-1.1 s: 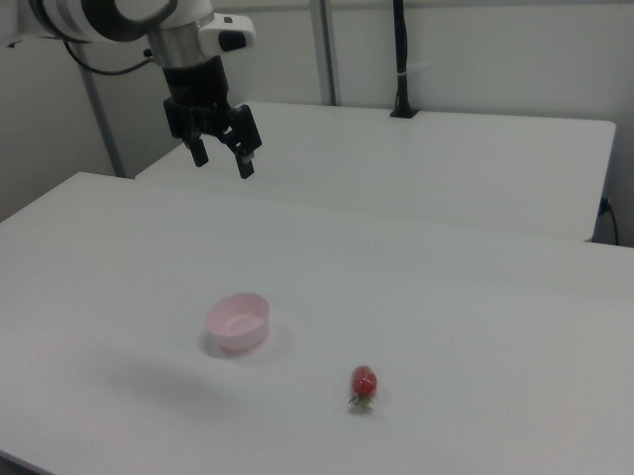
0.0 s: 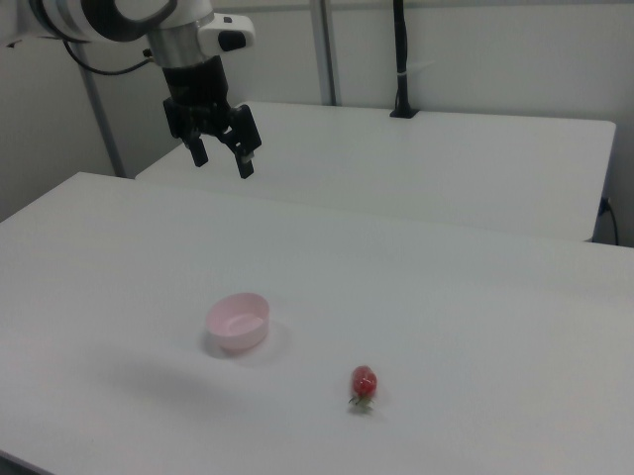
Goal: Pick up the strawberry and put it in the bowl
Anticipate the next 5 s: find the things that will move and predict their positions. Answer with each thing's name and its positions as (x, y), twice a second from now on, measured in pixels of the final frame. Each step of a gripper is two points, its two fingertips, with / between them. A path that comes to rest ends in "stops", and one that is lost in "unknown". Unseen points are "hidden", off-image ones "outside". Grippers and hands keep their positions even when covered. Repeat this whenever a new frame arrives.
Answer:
red strawberry: (364, 386) (364, 386) (364, 386) (364, 386) (364, 386) (364, 386) (360, 381) (329, 353) (297, 324) (261, 313) (236, 312)
gripper: (247, 175)/(205, 165) (247, 175)/(205, 165) (260, 175)/(210, 172) (328, 238)/(270, 242) (379, 332)/(323, 334) (396, 374)/(342, 378) (385, 387)/(356, 389) (378, 383)/(354, 384) (320, 330)/(296, 332) (255, 305)/(233, 305) (260, 305)/(223, 303)

